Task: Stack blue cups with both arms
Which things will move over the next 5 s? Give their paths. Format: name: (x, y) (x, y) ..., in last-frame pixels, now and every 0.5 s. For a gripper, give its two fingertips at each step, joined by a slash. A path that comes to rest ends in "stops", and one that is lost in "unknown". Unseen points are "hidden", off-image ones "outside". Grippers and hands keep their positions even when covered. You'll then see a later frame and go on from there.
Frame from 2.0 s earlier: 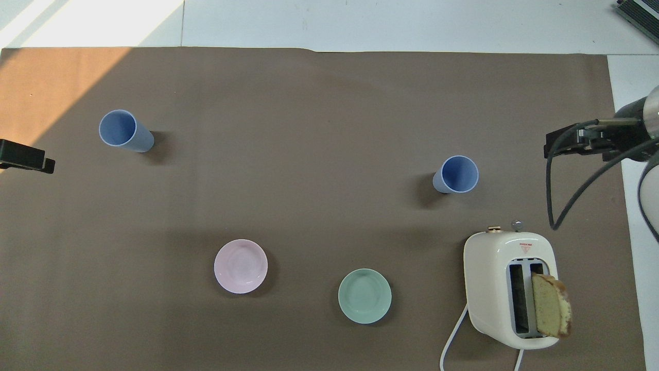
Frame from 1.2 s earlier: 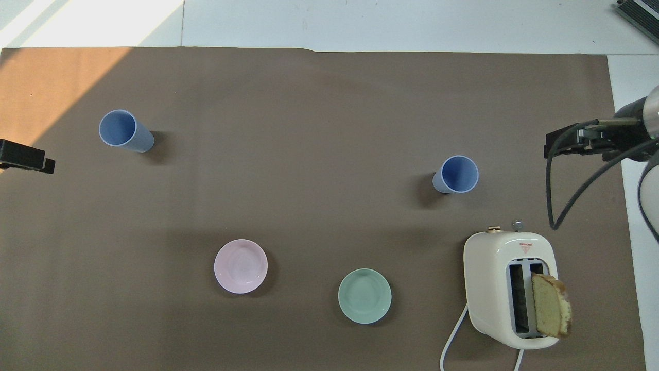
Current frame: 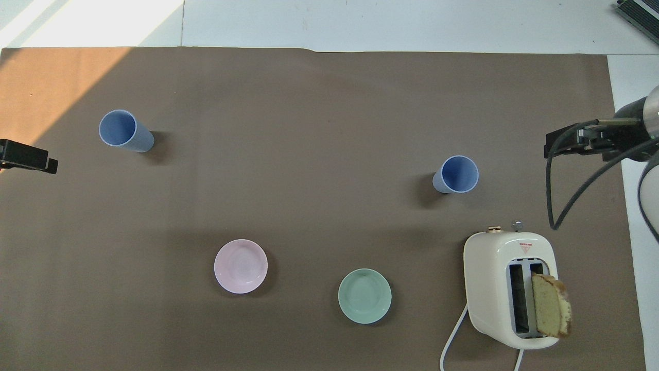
robot's left gripper: (50, 166)/outside (50, 167)/outside (50, 168)/outside (49, 167)/outside (49, 167)/outside (49, 166)/outside (47, 159)/outside (48, 151)/outside (74, 135)/(25, 134) (89, 135)/(50, 134) (103, 135)/(77, 134)

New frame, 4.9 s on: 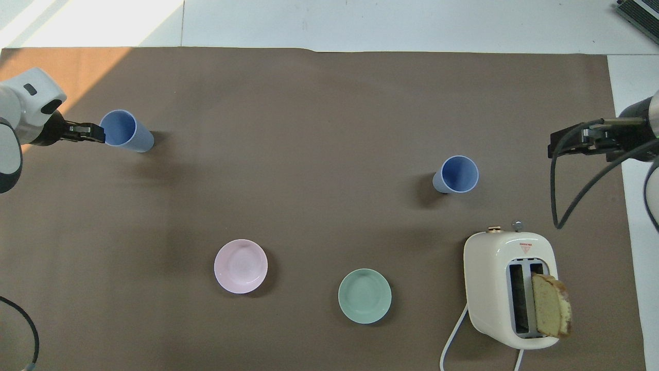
blue cup: (126, 131) (126, 131) (131, 134) (180, 138) (246, 156) (288, 178) stops
robot's left gripper: (100, 137)/(74, 136) (109, 129)/(85, 129) (110, 137)/(106, 137) (134, 136)/(132, 136) (235, 155)/(233, 155) (276, 184)/(270, 185) (277, 170)/(241, 178) (176, 156)/(133, 161) (96, 150)/(47, 151) (46, 154)/outside (47, 164)/outside
robot's right gripper: (609, 152)/(553, 150) (608, 152)/(552, 150) (608, 152)/(552, 150) (608, 152)/(553, 150) (608, 152)/(553, 150) (604, 154)/(549, 152) (579, 157)/(528, 156) (525, 153)/(482, 153) (500, 169)/(462, 171) (488, 175)/(466, 177) (474, 174)/(472, 174)

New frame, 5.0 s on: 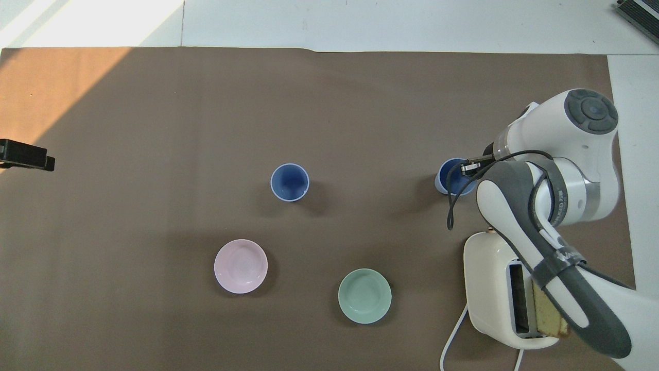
blue cup: (455, 177) (430, 163) (361, 169) (305, 171) (287, 174) (288, 174) (287, 175) (288, 180) stops
robot's right gripper: (475, 174)/(472, 174) (461, 161)/(459, 161) (382, 170)/(380, 170) (330, 173)/(327, 172) (311, 175)/(309, 175) (311, 174)/(309, 174) (310, 175)/(308, 175) (316, 175)/(302, 174) (350, 163)/(306, 161) (450, 138)/(401, 136) (595, 134)/(536, 133)

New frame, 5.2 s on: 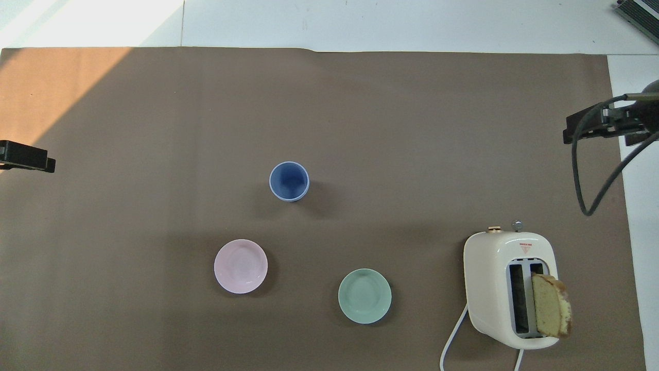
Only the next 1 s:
robot's right gripper: (628, 136)/(568, 135) (613, 142)/(556, 142) (607, 143)/(551, 144)

